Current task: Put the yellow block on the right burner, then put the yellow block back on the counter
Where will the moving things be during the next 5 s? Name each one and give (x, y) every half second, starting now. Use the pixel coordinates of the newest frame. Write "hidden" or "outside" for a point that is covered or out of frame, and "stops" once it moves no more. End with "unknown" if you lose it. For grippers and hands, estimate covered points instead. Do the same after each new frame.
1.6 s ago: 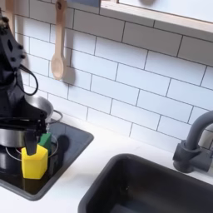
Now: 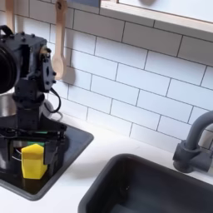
yellow block: (35, 161) (34, 162) (33, 162) (30, 162) (26, 161) (24, 161) (23, 160) (21, 154) (17, 143) (16, 146) (15, 148)
gripper: (29, 152) (28, 153) (29, 156) (27, 157) (23, 159) (22, 160) (22, 160) (18, 151) (12, 139) (6, 138) (13, 147)

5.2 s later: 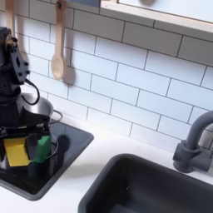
yellow block: (17, 150) (30, 154) (38, 158) (46, 165) (51, 169) (54, 174) (54, 178) (54, 179) (54, 180) (54, 182) (58, 183)
gripper: (16, 149) (28, 153) (37, 157) (44, 165) (48, 170) (52, 174) (52, 179) (51, 180) (52, 181) (51, 183) (55, 186)

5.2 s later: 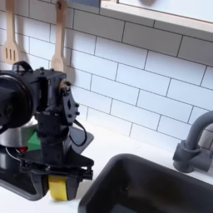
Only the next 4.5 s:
yellow block: (60, 184) (62, 185) (61, 184) (62, 183) (66, 185) stops
gripper: (57, 187) (56, 188) (52, 186) (49, 175) (49, 172) (42, 166) (22, 151) stops

